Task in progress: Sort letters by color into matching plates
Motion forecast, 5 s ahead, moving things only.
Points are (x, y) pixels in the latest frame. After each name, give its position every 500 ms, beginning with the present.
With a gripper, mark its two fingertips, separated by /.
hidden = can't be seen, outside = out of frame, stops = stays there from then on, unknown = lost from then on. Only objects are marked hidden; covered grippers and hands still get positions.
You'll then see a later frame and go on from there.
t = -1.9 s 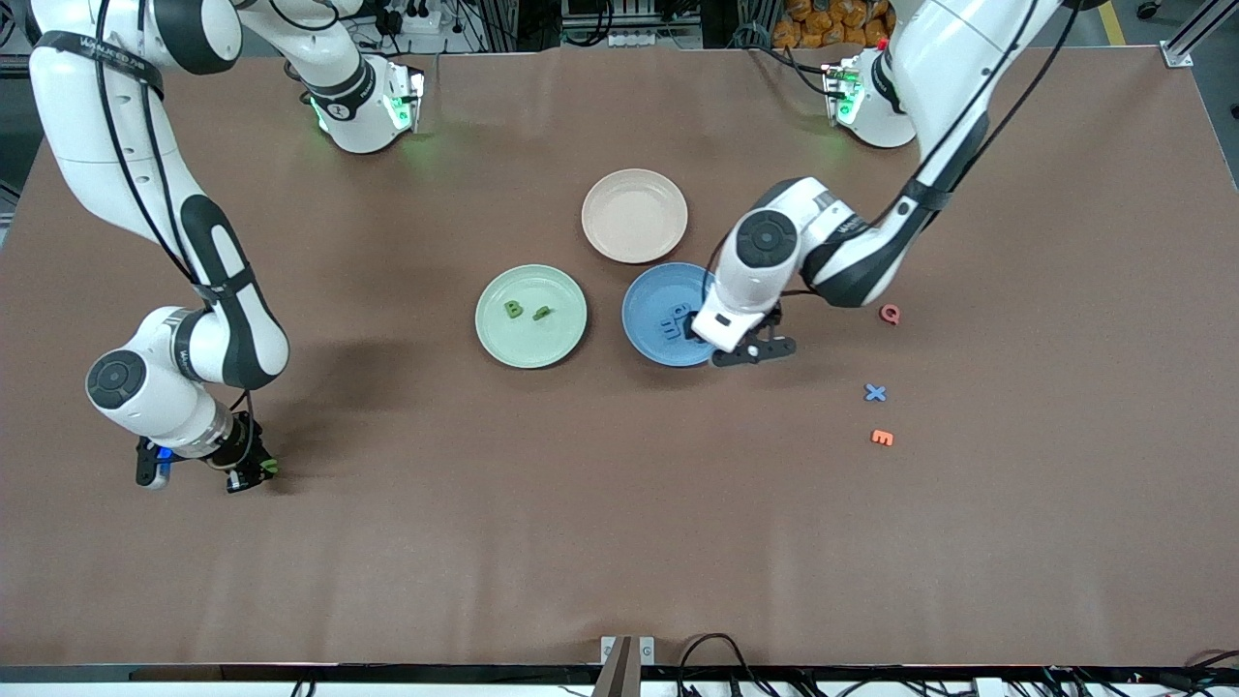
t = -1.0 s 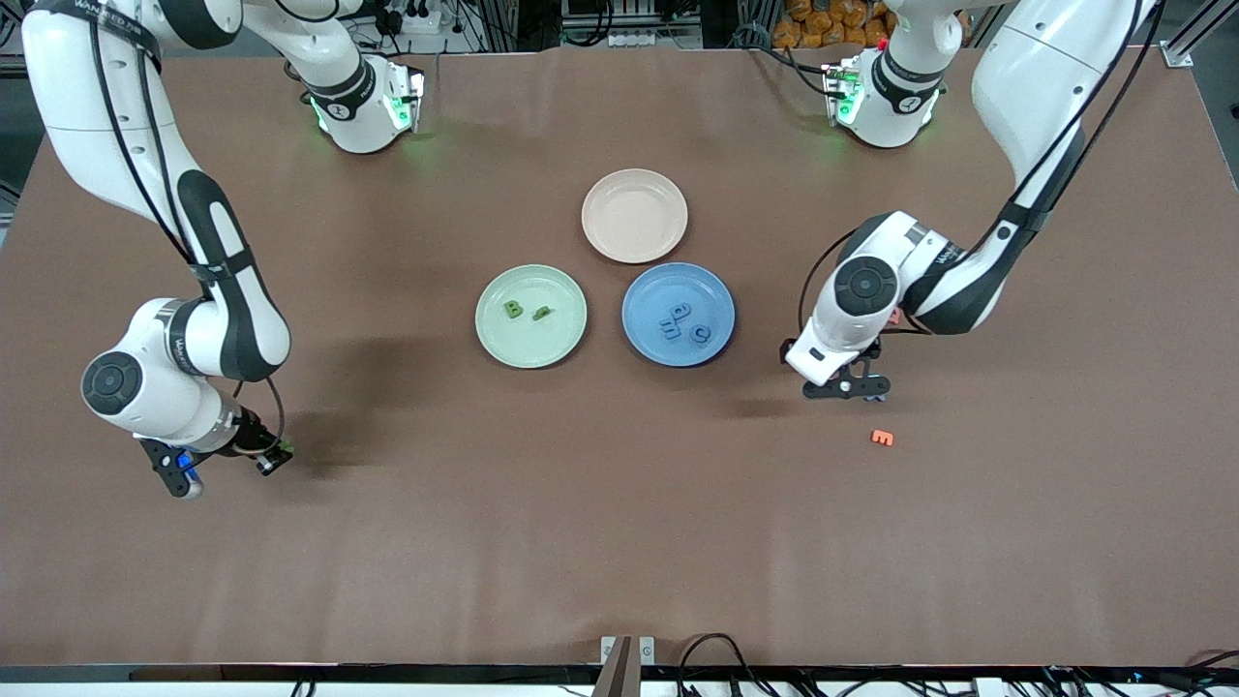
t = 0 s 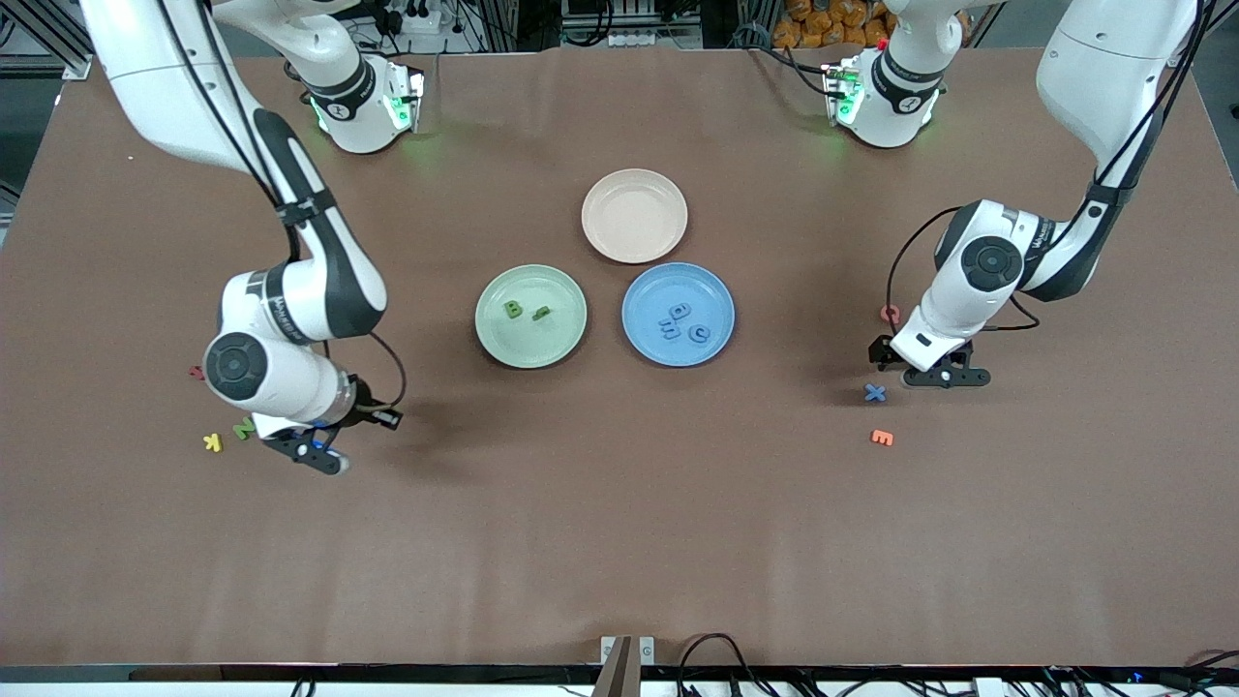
blue letter X: (875, 391) (875, 391) (875, 391) (875, 391) (876, 393) (878, 395) (879, 397) (879, 399) (846, 389) hidden (685, 327)
robot's left gripper: (882, 367)/(933, 367) (869, 372)/(920, 373) (851, 385)/(900, 388) (853, 386)/(902, 389) (857, 388)/(901, 391) (863, 392)/(895, 395) (870, 396)/(889, 398) (869, 396)/(888, 398) (834, 387)/(853, 388) (738, 352)/(757, 351) (682, 325)/(700, 321)
robot's right gripper: (379, 412)/(393, 418) (453, 371)/(469, 374) (501, 338)/(517, 339) (517, 322)/(532, 321) (514, 318)/(541, 317) (489, 327)/(540, 327) (407, 379)/(461, 369) (330, 424)/(381, 396) (250, 443)/(300, 409) (208, 453)/(256, 414) (200, 461)/(243, 420)

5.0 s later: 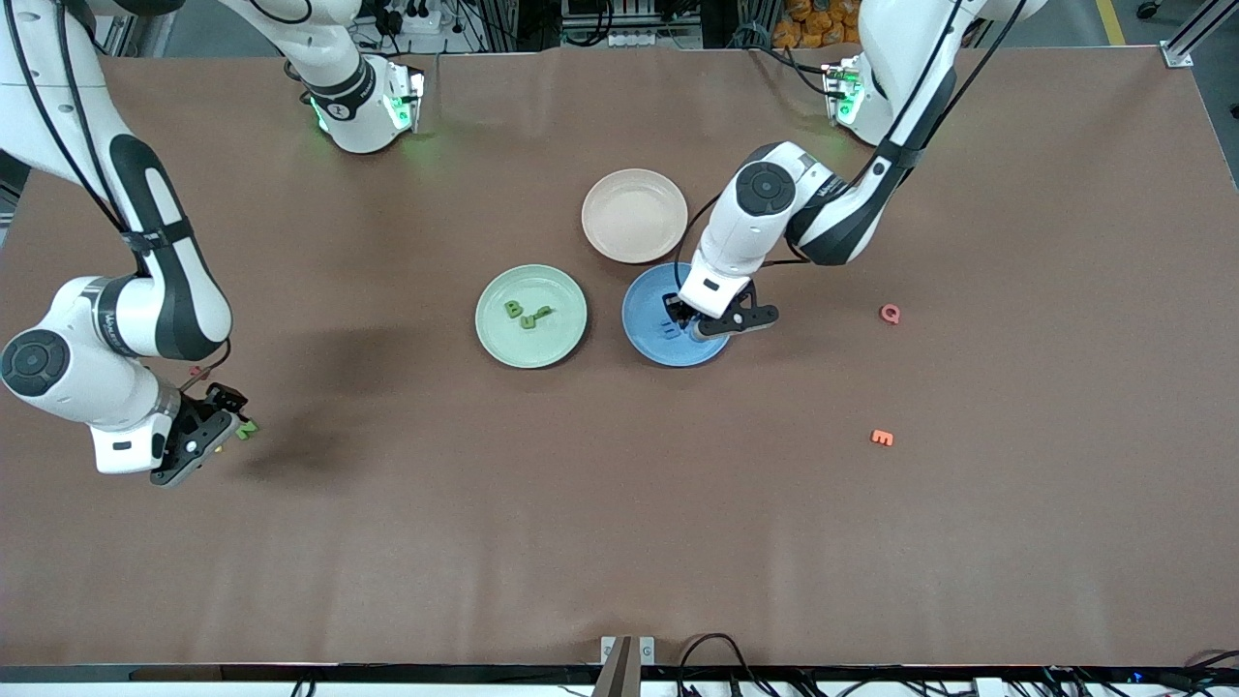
robot's left gripper: (681, 324)/(699, 321) (665, 324)/(702, 314) (692, 348)/(743, 331) (764, 348)/(823, 334) (860, 332)/(927, 320) (921, 330)/(992, 316) (972, 327)/(1042, 312) (1033, 280)/(1106, 266) (1055, 264)/(1131, 250) (1062, 263)/(1138, 249) (1069, 265)/(1147, 252)
robot's right gripper: (199, 462)/(243, 420) (204, 466)/(244, 425) (209, 464)/(249, 424) (218, 460)/(257, 420) (222, 455)/(261, 416) (225, 452)/(262, 415) (235, 446)/(258, 423) stops

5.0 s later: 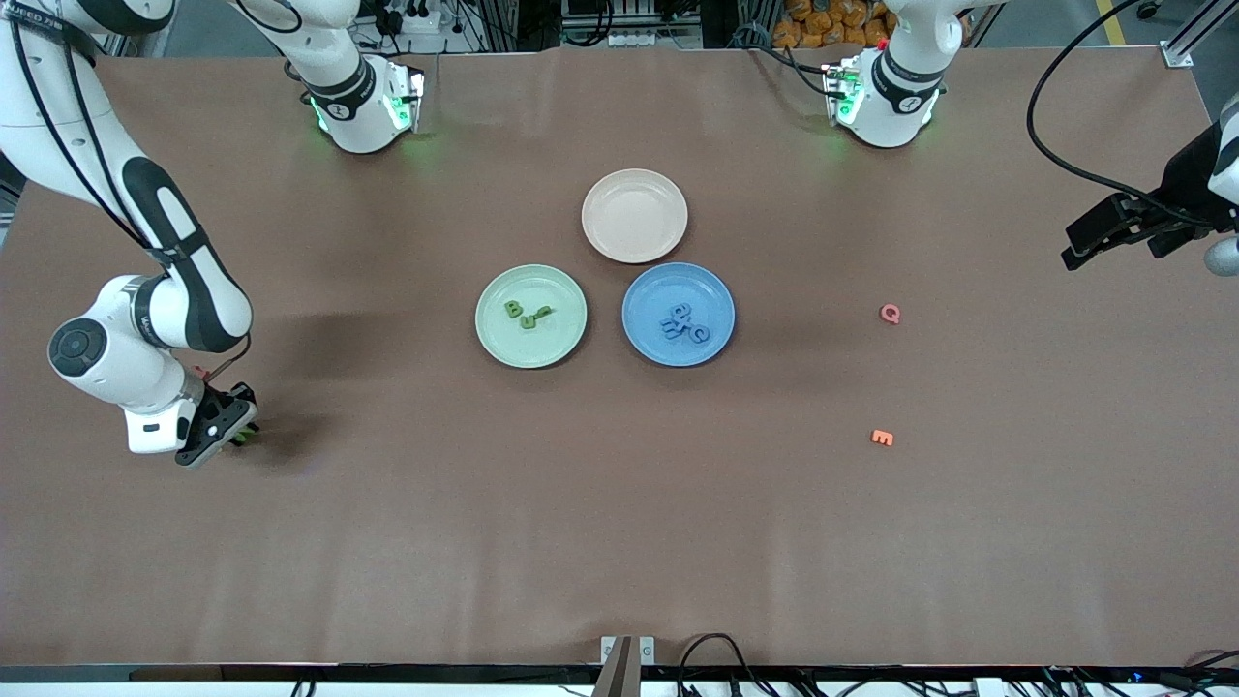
green letter N: (240, 434) (244, 435) hidden hidden hidden hidden (507, 333) stops
robot's right gripper: (239, 441)/(253, 428) (243, 441)/(258, 428) (245, 436)/(262, 426) (293, 425)/(311, 420) (368, 402)/(386, 400) (448, 365)/(466, 364) (494, 337)/(511, 335) (503, 325)/(530, 322) (473, 335)/(524, 331) (358, 391)/(413, 385) (238, 416)/(295, 407)

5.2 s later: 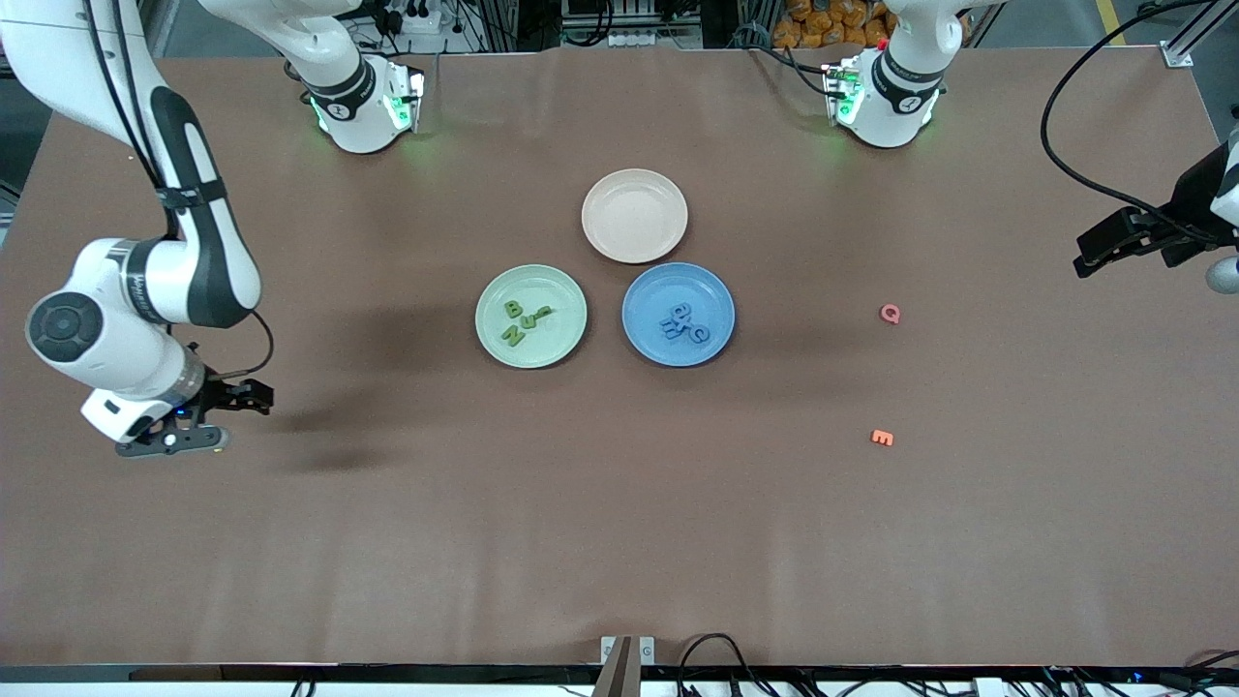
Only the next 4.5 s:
robot's left gripper: (1080, 272)/(1161, 261) (1079, 273)/(1159, 263) (1079, 274)/(1159, 263) (1079, 274)/(1159, 263) (1079, 274)/(1159, 263) (1079, 274)/(1159, 263) (1076, 274)/(1156, 264) (1074, 270)/(1155, 260) (1062, 257)/(1145, 249) (1067, 242)/(1151, 233)
robot's right gripper: (207, 417)/(266, 409) (124, 373)/(190, 370) (61, 325)/(139, 324) (47, 283)/(124, 290) (43, 263)/(121, 270) stops

